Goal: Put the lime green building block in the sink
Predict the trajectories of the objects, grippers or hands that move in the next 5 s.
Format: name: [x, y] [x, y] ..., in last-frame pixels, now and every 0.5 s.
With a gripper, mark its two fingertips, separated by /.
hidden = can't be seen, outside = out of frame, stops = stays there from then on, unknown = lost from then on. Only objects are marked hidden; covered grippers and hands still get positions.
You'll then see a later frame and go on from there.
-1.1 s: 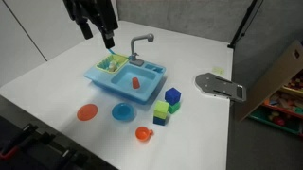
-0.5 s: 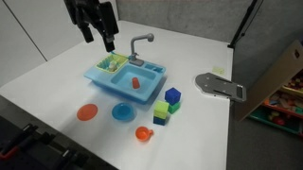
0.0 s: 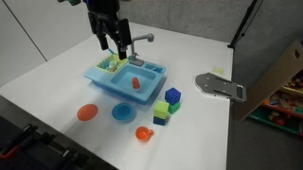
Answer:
lime green block: [161, 110] [161, 110] [161, 110] [161, 110] [161, 110] [161, 110] [161, 110] [161, 110] [161, 106] [162, 102] [159, 92]
gripper: [123, 60]/[107, 51] [140, 74]/[128, 64] [150, 89]/[136, 77] [151, 96]/[137, 84] [153, 99]/[138, 87] [161, 104]/[145, 93] [168, 104]/[150, 95] [169, 113]/[151, 104] [170, 113]/[154, 106] [168, 109]/[157, 105] [166, 93]/[156, 89]

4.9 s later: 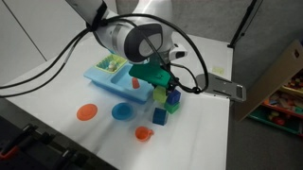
lime green block: [160, 94] [149, 84] [141, 79] [138, 77] [134, 73] [134, 74] [137, 77] [140, 80] [144, 82] stops
gripper: [167, 95]/[157, 91] [152, 82]/[142, 79] [145, 79]/[136, 75] [144, 78]/[134, 75] [139, 73]/[130, 71] [139, 74]/[130, 73] [141, 76]/[133, 75] [144, 76]/[131, 74] [145, 73]/[130, 71] [141, 68]/[125, 65] [135, 56]/[116, 52]

